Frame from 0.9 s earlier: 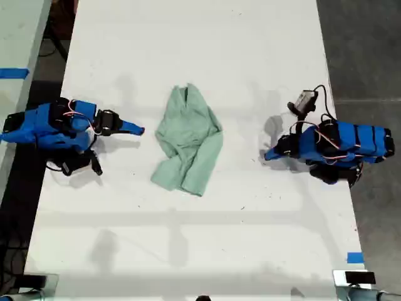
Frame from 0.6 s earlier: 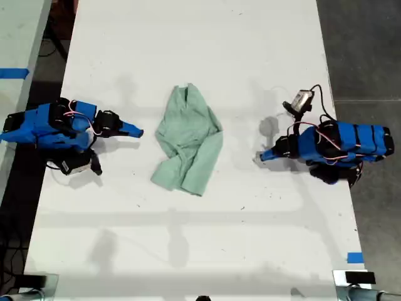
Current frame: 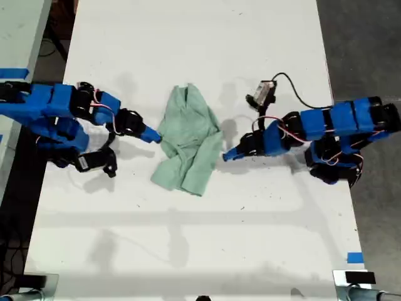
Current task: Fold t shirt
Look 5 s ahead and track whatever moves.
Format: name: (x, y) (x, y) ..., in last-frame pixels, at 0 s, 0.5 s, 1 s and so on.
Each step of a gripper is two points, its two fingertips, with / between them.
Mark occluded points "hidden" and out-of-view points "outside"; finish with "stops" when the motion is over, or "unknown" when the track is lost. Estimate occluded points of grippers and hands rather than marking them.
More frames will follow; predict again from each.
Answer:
green t-shirt: (188, 142) (188, 142) (187, 147) (189, 152) (188, 156) (187, 146) (187, 133) (187, 122) stops
robot's left gripper: (156, 141)/(159, 141) (160, 169)/(169, 171) (171, 189)/(178, 191) (173, 197)/(173, 197) (172, 198)/(172, 198) (173, 171)/(174, 171) (176, 107)/(176, 107) (173, 113)/(182, 114) (164, 72)/(172, 70) (119, 127)/(119, 127) (133, 153)/(135, 152)
robot's right gripper: (228, 155)/(234, 155) (200, 173)/(212, 172) (203, 182)/(210, 182) (215, 190)/(217, 189) (215, 192)/(216, 192) (198, 158)/(199, 158) (202, 107)/(203, 108) (214, 104)/(226, 108) (220, 103)/(233, 107) (242, 152)/(243, 152) (266, 154)/(267, 154)

